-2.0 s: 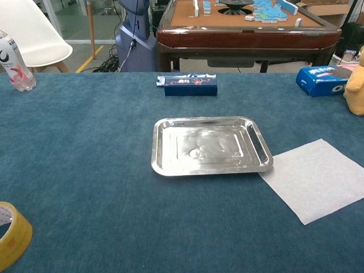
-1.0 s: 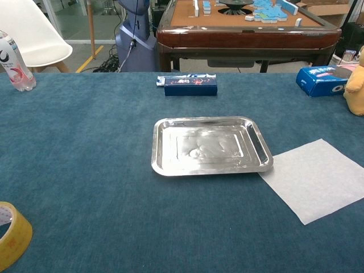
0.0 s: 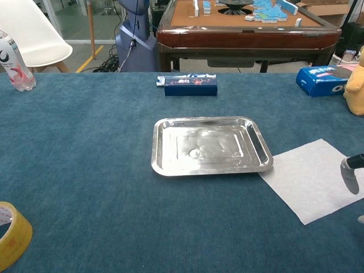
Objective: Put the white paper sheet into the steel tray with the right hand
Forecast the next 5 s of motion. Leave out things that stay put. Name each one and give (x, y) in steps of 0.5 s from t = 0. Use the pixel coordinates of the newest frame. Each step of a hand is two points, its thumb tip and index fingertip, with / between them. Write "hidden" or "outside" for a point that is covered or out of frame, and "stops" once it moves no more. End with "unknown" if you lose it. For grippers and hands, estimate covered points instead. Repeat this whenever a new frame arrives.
silver five-fingered robot hand: (359, 219)/(355, 192) (342, 221)/(339, 195) (330, 218)/(326, 194) (321, 221)/(317, 196) (314, 224)/(311, 199) (311, 224)/(308, 200) (306, 214)/(306, 195) (302, 199)/(305, 190) (303, 193)/(307, 188) (305, 191)/(308, 185) (312, 185)/(314, 178)

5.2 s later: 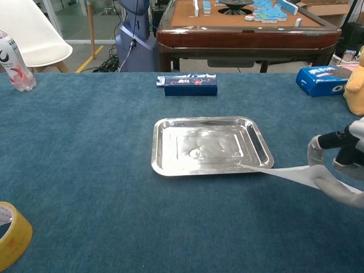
white paper sheet: (314, 179) (325, 164) (331, 140) (334, 119) (337, 101) (329, 85) (297, 83) (262, 96) (242, 108) (229, 123) (222, 134)
silver five-fingered robot hand: (316, 181)/(318, 173) (337, 158)/(341, 150) (350, 120)/(355, 111) (356, 82)/(361, 74) (357, 56)/(363, 48) (340, 39)/(346, 31) (295, 43)/(300, 37) (246, 70)/(250, 65) (215, 97)/(218, 92) (199, 116)/(201, 112) (195, 124)/(197, 120)

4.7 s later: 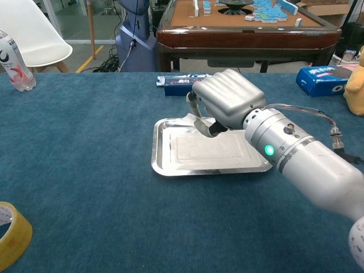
white paper sheet: (224, 130) (221, 136) (220, 140) (220, 145) (221, 146) (221, 146) (221, 146) (221, 146) (221, 146) (217, 146) (211, 145)
silver five-fingered robot hand: (196, 122)/(198, 118) (194, 126)/(196, 121) (195, 129)/(197, 124) (194, 136)/(196, 131) (196, 156)/(185, 115) (192, 145)/(178, 101) (213, 116)/(213, 127) (230, 129)/(225, 137) (239, 140)/(231, 148) (234, 146)/(227, 153) (230, 146)/(222, 152)

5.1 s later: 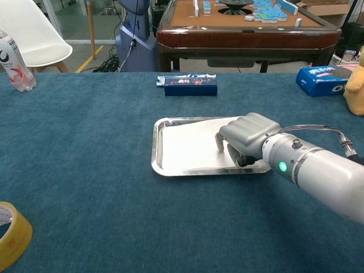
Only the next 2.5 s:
silver five-fingered robot hand: (229, 146)/(221, 151) (228, 140)/(218, 144) (240, 125)/(228, 130) (265, 113)/(253, 113) (348, 135)/(328, 97) outside

